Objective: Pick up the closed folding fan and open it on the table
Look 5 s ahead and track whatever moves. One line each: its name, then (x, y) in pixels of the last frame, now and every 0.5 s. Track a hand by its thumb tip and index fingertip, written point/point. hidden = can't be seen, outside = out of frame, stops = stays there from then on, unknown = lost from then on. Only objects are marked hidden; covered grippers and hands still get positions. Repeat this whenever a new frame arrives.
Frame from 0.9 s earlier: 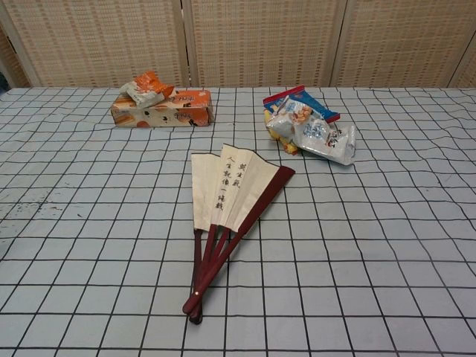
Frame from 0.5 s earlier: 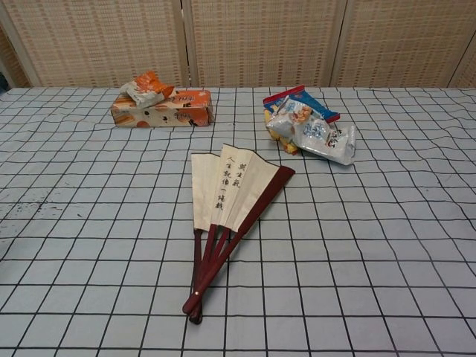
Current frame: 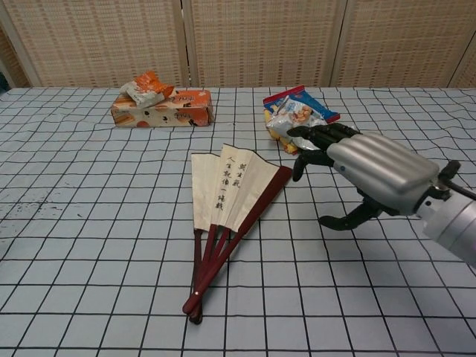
paper folding fan with dark red ribs: (229, 210) (229, 210) (225, 208) (207, 177) (138, 113) (142, 120) (143, 116) (165, 95) (199, 118) (233, 172) (279, 219)
right robot hand: (321, 220)/(295, 179) (256, 235)/(238, 205) (240, 229)/(234, 214) (216, 176)/(221, 165) (177, 111)/(187, 97) (169, 114)/(178, 97) (168, 107)/(178, 91) (204, 62)/(213, 44) (238, 76)/(246, 54) (303, 173)/(301, 153) (384, 255)/(362, 224)
left robot hand: outside outside outside outside (31, 196)/(67, 137) (89, 166)/(102, 131) (120, 146)/(115, 128) (74, 124)/(62, 111) (46, 118)/(42, 98) (39, 174)/(50, 132) (24, 209)/(44, 154)

